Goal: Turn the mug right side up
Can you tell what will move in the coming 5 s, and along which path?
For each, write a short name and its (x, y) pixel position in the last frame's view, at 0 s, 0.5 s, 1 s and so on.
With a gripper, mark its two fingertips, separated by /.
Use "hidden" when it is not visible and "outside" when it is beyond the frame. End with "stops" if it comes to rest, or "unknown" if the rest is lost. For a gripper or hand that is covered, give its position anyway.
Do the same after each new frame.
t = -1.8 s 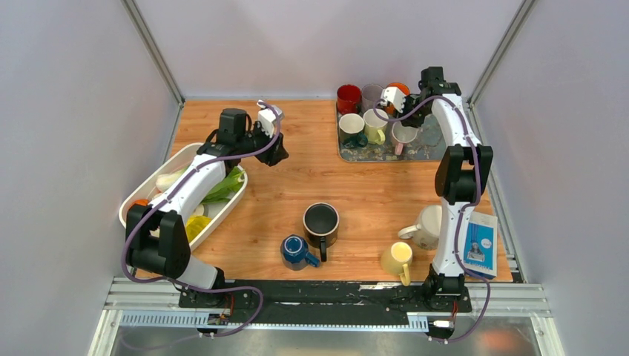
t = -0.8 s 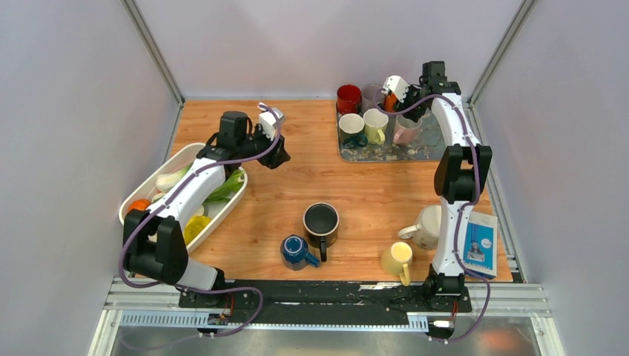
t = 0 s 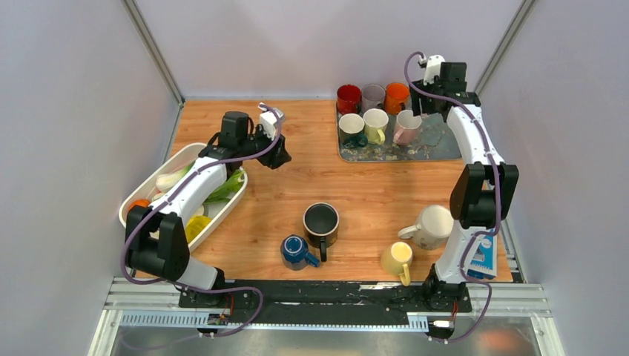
blue mug: (297, 253) (297, 253) (297, 253) (297, 253) (297, 253) (297, 253) (297, 253) (297, 253) (297, 253) (296, 249) (288, 229)
robot's left gripper: (282, 151)/(291, 158) (283, 151)/(292, 158) (283, 151)/(292, 159) (282, 151)/(291, 158) (283, 151)/(291, 158) (280, 156)/(290, 165) (275, 173)/(278, 191) (279, 218)/(271, 239) (293, 234)/(285, 250) (289, 242)/(282, 250) (278, 217)/(272, 224)
robot's right gripper: (414, 109)/(433, 103) (414, 126)/(425, 126) (413, 119)/(415, 119) (407, 115)/(409, 114) (403, 118)/(408, 117) (405, 107)/(426, 100) (373, 165)/(385, 139) (376, 215)/(381, 186) (377, 214)/(382, 188) (375, 210)/(381, 186) (376, 200)/(382, 176)

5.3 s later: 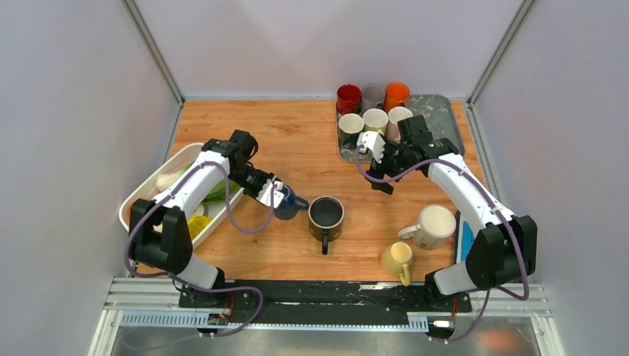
blue mug: (287, 204) (294, 186) (300, 170) (300, 170) (296, 160) (299, 121) (294, 132) (292, 130) (289, 137) (287, 145) (284, 153)
robot's left gripper: (277, 193)/(273, 200) (292, 165)/(289, 176) (272, 147)/(274, 164) (262, 157)/(270, 172) (265, 159)/(273, 175) (278, 148)/(284, 163) (281, 132)/(285, 141) (283, 127)/(283, 127) (284, 134)/(284, 134) (282, 149)/(282, 149) (281, 145)/(281, 145)
robot's right gripper: (372, 188)/(379, 163) (340, 170)/(344, 148) (315, 171)/(313, 149) (313, 175)/(312, 164) (311, 174)/(311, 172) (309, 140)/(309, 140) (305, 149)/(305, 150) (309, 139)/(308, 146) (331, 119)/(340, 99) (317, 157)/(314, 132) (303, 153)/(301, 147)

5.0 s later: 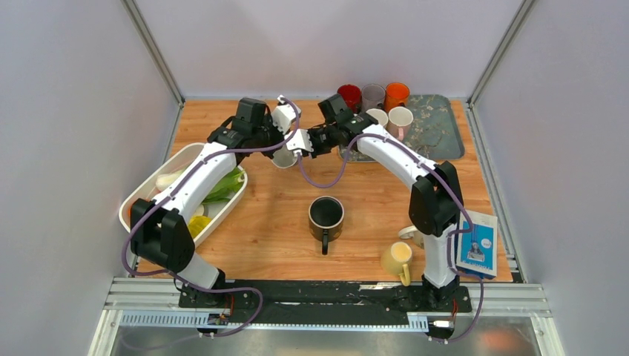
blue mug: (284, 153) (312, 144) (382, 123) (436, 112) (431, 118) (426, 106) (424, 99) stops
yellow mug: (397, 261) (397, 261) (397, 261) (397, 261) (397, 261) (397, 261) (397, 261) (397, 261) (397, 261) (395, 258) (382, 239)
robot's left gripper: (281, 145)/(281, 145) (273, 128)/(287, 137) (272, 110)/(286, 115) (275, 108)/(288, 113) (270, 110)/(284, 115) (269, 112)/(282, 118) (269, 114)/(282, 120) (272, 119)/(284, 126) (278, 124)/(289, 132) (282, 126)/(293, 134) (281, 130)/(292, 138)
robot's right gripper: (303, 152)/(302, 149) (318, 158)/(318, 154) (409, 122)/(412, 119) (440, 130)/(443, 130) (434, 133)/(437, 132) (426, 117)/(429, 117) (422, 113)/(430, 112) (425, 109)/(451, 108) (413, 135)/(437, 122) (398, 244)/(390, 214) (392, 253)/(385, 225)

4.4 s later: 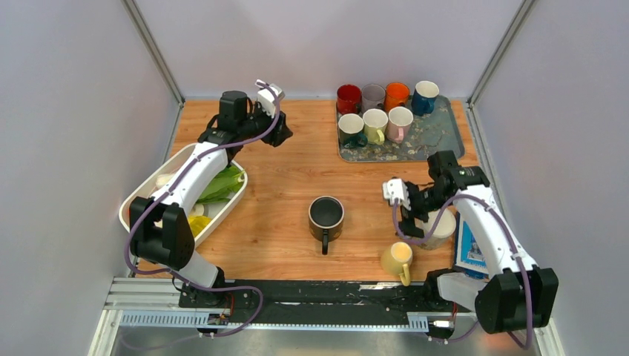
yellow mug: (397, 261) (384, 242) (370, 223) (363, 202) (362, 182) (362, 180) (361, 180) (363, 178) (351, 155) (340, 132) (328, 111)
robot's left gripper: (282, 125)/(293, 133) (281, 130)/(292, 138) (281, 129)/(291, 137) (280, 131)/(290, 139) (280, 132)/(290, 140) (280, 131)/(290, 138) (278, 133)/(289, 140) (278, 132)/(289, 139) (277, 132)/(288, 140) (279, 119)/(291, 132) (293, 110)/(299, 127)
robot's right gripper: (395, 234)/(391, 203) (395, 255)/(386, 226) (374, 223)/(371, 198) (363, 179)/(367, 154) (358, 157)/(372, 135) (356, 200)/(374, 185) (358, 192)/(378, 182) (362, 193)/(378, 184) (374, 191)/(376, 189) (360, 145)/(362, 143) (329, 130)/(329, 131)

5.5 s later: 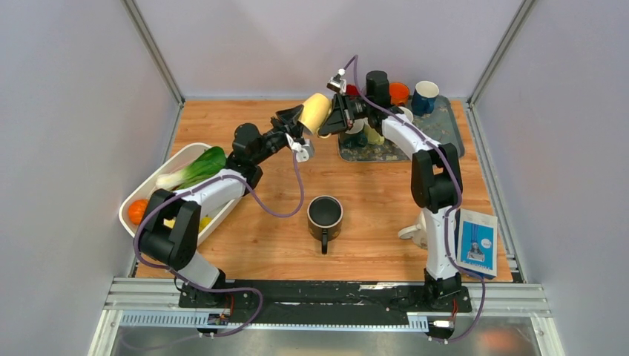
yellow mug: (316, 113) (310, 122) (293, 141) (292, 143) (293, 145) (337, 125) (440, 77) (454, 103) (448, 106) (447, 99) (447, 97)
robot's left gripper: (304, 107)/(306, 113) (300, 121)/(300, 121) (287, 142)/(287, 142) (290, 139)/(290, 139) (290, 137)/(291, 138) (277, 114)/(291, 119) (279, 111)/(292, 116) (278, 113)/(290, 118) (272, 122)/(284, 128) (270, 125)/(282, 132) (273, 126)/(286, 134)
robot's right gripper: (318, 133)/(318, 134) (327, 121)/(327, 123) (329, 146)/(335, 119) (317, 147)/(316, 124) (312, 139)/(311, 137) (338, 135)/(339, 132) (443, 85)/(446, 84) (458, 111)/(461, 111) (451, 115)/(454, 116) (447, 109)/(450, 109) (441, 108)/(455, 110)

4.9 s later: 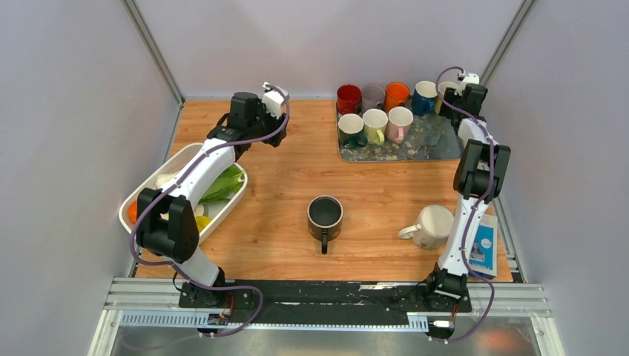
large black mug: (325, 219) (325, 219) (325, 219) (325, 219) (325, 219) (329, 197) (321, 183) (312, 170) (307, 165) stops
robot's left gripper: (273, 126)/(285, 134) (277, 132)/(288, 140) (285, 149)/(292, 159) (305, 164)/(308, 175) (329, 191)/(330, 202) (326, 168)/(329, 175) (300, 147)/(307, 153) (296, 151)/(301, 158) (273, 142)/(281, 150) (267, 137)/(276, 144) (266, 138)/(275, 145)
robot's right gripper: (442, 107)/(454, 109) (442, 98)/(464, 99) (359, 183)/(365, 160) (359, 206)/(357, 182) (364, 203)/(369, 182) (362, 198)/(369, 177) (349, 181)/(355, 158) (335, 159)/(338, 135) (321, 170)/(319, 147) (326, 185)/(328, 165) (322, 173)/(323, 170)

